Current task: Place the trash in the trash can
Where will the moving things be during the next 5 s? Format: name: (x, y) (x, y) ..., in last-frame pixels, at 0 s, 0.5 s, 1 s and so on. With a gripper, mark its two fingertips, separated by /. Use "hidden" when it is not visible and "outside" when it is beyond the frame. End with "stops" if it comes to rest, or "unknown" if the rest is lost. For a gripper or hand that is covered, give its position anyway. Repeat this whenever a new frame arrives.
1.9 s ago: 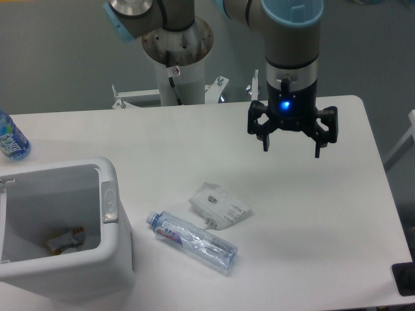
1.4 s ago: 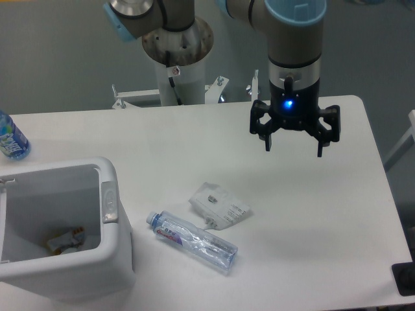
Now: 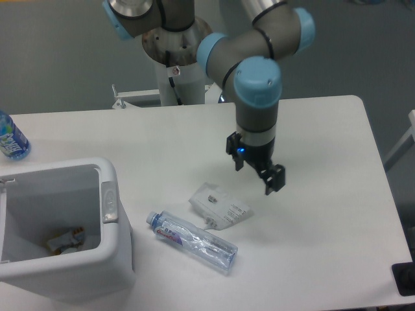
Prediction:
white plastic wrapper: (219, 206) (219, 206) (219, 206) (218, 206) (221, 200) (214, 201) (187, 201) (112, 183) (56, 196) (78, 233) (78, 233)
gripper: (271, 191)/(244, 168) (236, 201)/(216, 175) (222, 205)/(204, 179) (217, 201)/(213, 195) (219, 196)/(219, 196) (236, 192)/(234, 191) (205, 189)/(203, 189) (129, 161)/(127, 160) (54, 177)/(41, 170) (86, 188)/(36, 161) (187, 190)/(135, 186)

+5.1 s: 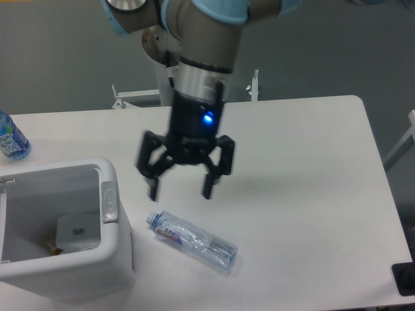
clear plastic bottle: (194, 241) (194, 241) (194, 241) (194, 241) (194, 241) (194, 241) (194, 241) (195, 235) (202, 231) stops
gripper: (208, 195)/(160, 197) (249, 227)/(214, 245) (256, 238)/(226, 259) (250, 247)/(221, 269) (246, 248)/(217, 270) (240, 246)/(211, 267) (237, 246)/(210, 266) (234, 248)/(210, 265) (232, 250)/(212, 264) stops

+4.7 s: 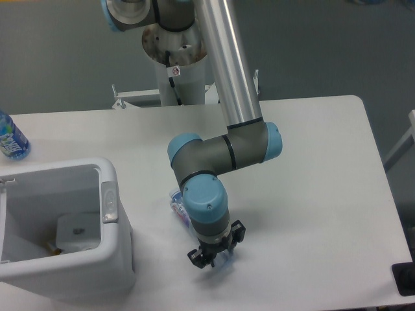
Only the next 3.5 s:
clear plastic bottle: (202, 230) (208, 233) (221, 222) (236, 207) (227, 198) (131, 209) (77, 238) (70, 232)
gripper: (232, 250)/(213, 263) (234, 252)/(216, 265) (274, 246)/(252, 260) (322, 225)/(300, 235) (285, 218)/(259, 225) (168, 240)/(132, 243) (93, 268)/(52, 264) (88, 264)/(22, 255)

